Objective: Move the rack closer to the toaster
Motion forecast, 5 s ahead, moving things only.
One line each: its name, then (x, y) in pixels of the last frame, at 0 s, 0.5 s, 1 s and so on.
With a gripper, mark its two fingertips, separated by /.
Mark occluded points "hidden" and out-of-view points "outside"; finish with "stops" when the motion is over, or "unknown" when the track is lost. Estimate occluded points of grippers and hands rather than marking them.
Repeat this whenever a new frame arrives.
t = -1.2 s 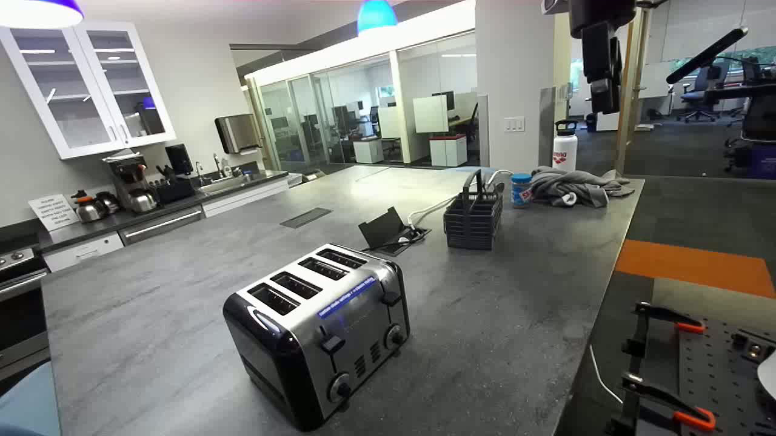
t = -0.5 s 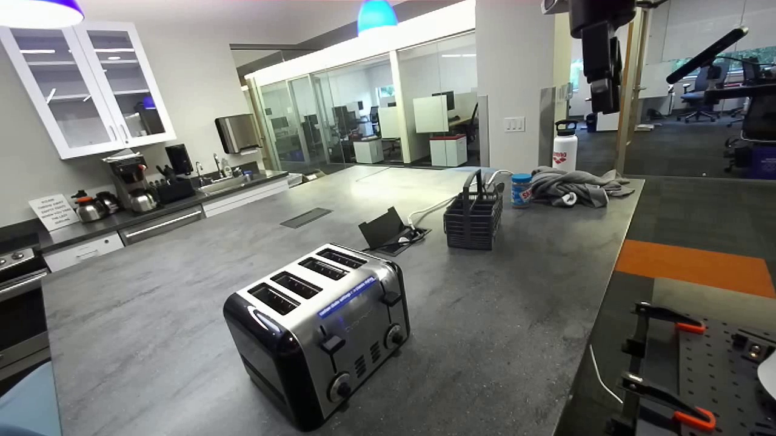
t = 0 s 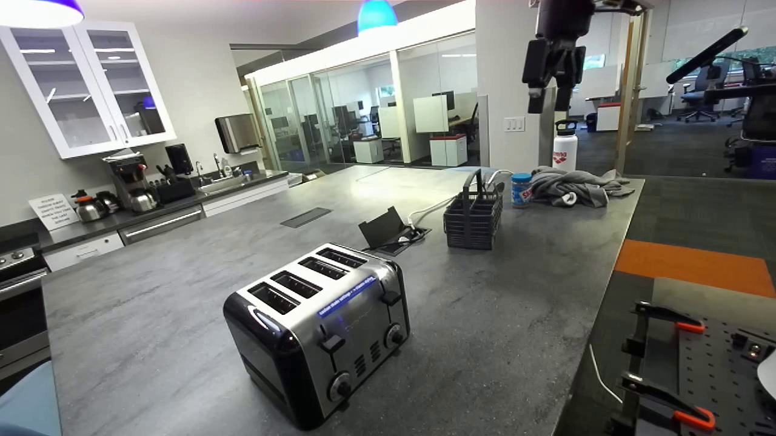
gripper: (557, 112)/(534, 114) (514, 122)/(482, 125) (509, 134)/(477, 136) (507, 135)/(476, 137) (497, 143)/(467, 142) (489, 157)/(461, 156) (487, 170)/(460, 170) (482, 178)/(464, 178) (475, 179)/(469, 179) (474, 179)/(468, 179) (470, 169)/(464, 169)

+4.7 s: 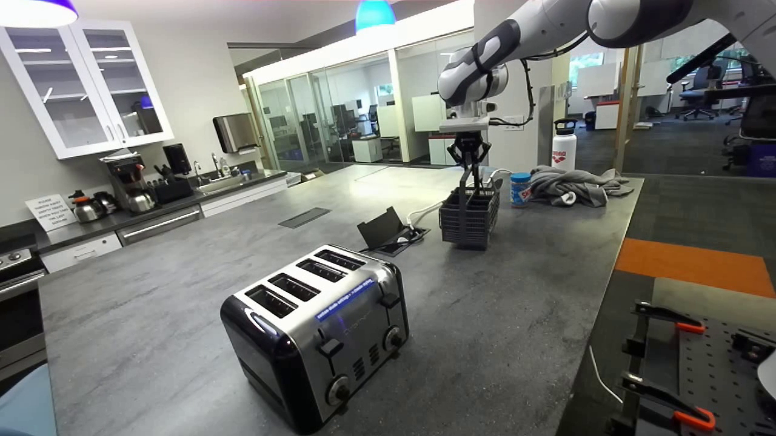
dark gray cutlery rack: (469, 212) (464, 209) (458, 223) (458, 237) (455, 247) (450, 246) (443, 242) (438, 243) stops
gripper: (473, 174)/(467, 174) (468, 169)/(462, 169) (463, 181)/(456, 181) (462, 192)/(456, 191) (459, 200)/(452, 200) (454, 199)/(447, 199) (444, 194)/(437, 195) (436, 198)/(429, 198) (436, 200)/(428, 201) (446, 179)/(420, 181) (478, 137)/(443, 142)

